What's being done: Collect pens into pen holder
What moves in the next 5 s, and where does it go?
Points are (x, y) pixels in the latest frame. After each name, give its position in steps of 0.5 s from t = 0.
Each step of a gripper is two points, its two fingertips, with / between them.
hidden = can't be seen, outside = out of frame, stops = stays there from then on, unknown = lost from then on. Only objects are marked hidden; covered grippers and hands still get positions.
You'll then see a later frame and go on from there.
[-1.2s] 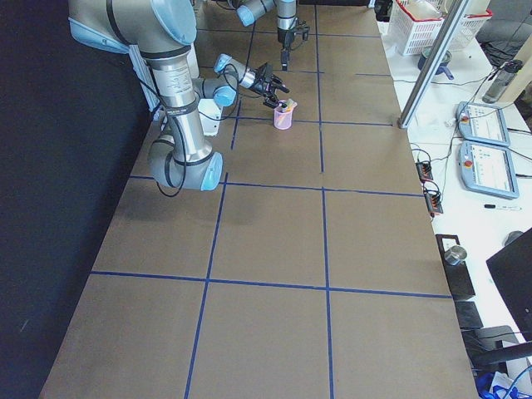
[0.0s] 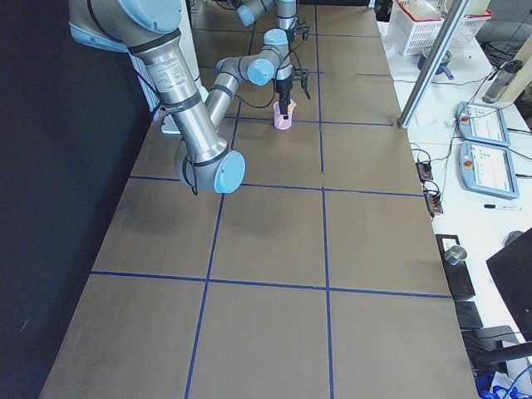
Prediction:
robot's left gripper: (287, 62)/(284, 71) (296, 51)/(292, 61) (306, 28)/(301, 36) (308, 4)/(303, 12) outside outside outside outside outside stops
robot's right gripper: (288, 105)/(287, 119) (297, 113)/(299, 128) (301, 147)/(309, 164) (291, 194)/(302, 215) (271, 234)/(277, 261) (256, 254)/(259, 284) stops

